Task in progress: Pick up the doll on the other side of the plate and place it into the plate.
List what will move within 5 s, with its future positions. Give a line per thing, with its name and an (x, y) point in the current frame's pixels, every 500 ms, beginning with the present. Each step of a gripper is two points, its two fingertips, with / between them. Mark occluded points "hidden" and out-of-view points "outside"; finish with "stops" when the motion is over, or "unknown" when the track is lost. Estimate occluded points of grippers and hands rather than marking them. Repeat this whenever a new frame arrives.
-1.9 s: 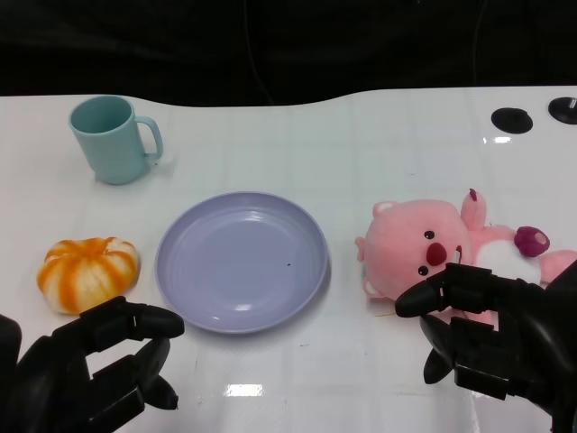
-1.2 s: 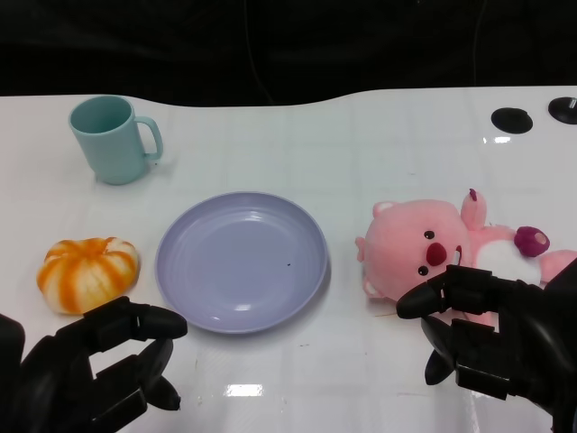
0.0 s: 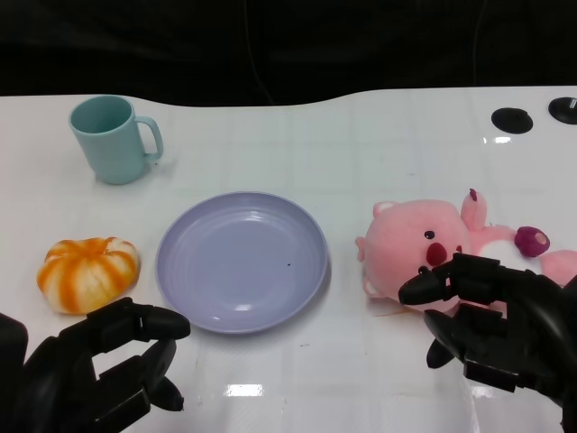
pink plush doll: (455, 258) (455, 258) (455, 258) (455, 258) (455, 258) (455, 258) (455, 256) (451, 252) (451, 245) (448, 238) (445, 230)
left gripper: (172, 340)/(189, 328) (179, 341)/(196, 328) (183, 340)/(200, 328) (185, 339)/(201, 327) (184, 341)/(201, 328) stops
right gripper: (426, 313)/(399, 296) (433, 325)/(421, 246) (451, 335)/(433, 223) (472, 339)/(440, 218) (471, 325)/(452, 212) (469, 310)/(463, 207) (458, 293)/(462, 211) (452, 283)/(458, 212) (451, 272)/(457, 209) (451, 261)/(454, 203) (448, 252)/(451, 195)

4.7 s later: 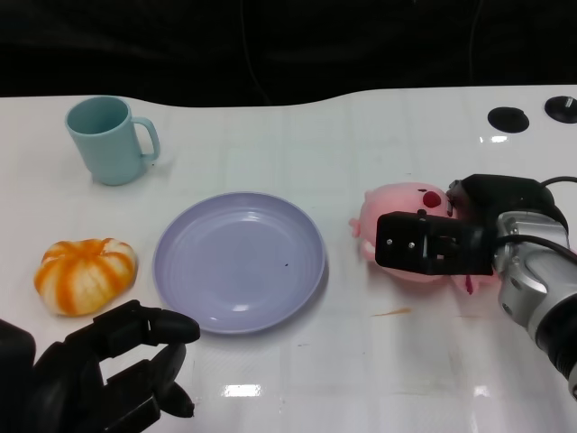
pink plush doll: (447, 235) (443, 226) (440, 217) (420, 205) (377, 186) (326, 194) (276, 207) (246, 218) (246, 233) (252, 229) (252, 229)
right gripper: (451, 257)/(453, 200) (446, 249)/(450, 191) (441, 241)/(448, 182) (423, 230)/(428, 168) (385, 213)/(383, 148) (336, 220)/(330, 156) (285, 232)/(280, 167) (251, 238)/(241, 166) (244, 242)/(221, 161) (272, 246)/(245, 156) (321, 263)/(293, 189)

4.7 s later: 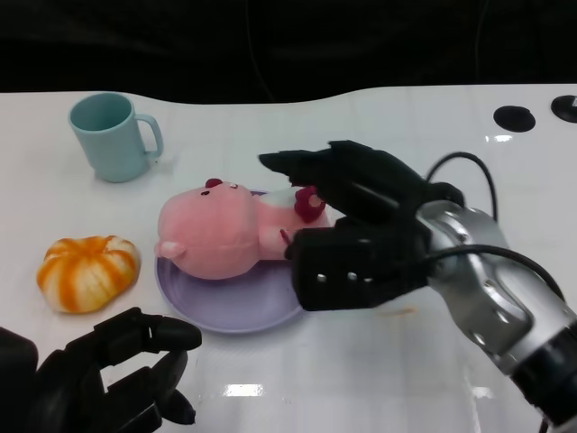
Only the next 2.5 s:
right gripper: (288, 253)/(260, 159) (342, 269)/(316, 209) (396, 286)/(372, 260) (439, 304)/(417, 305) (438, 324)/(417, 325) (437, 345)/(417, 346)

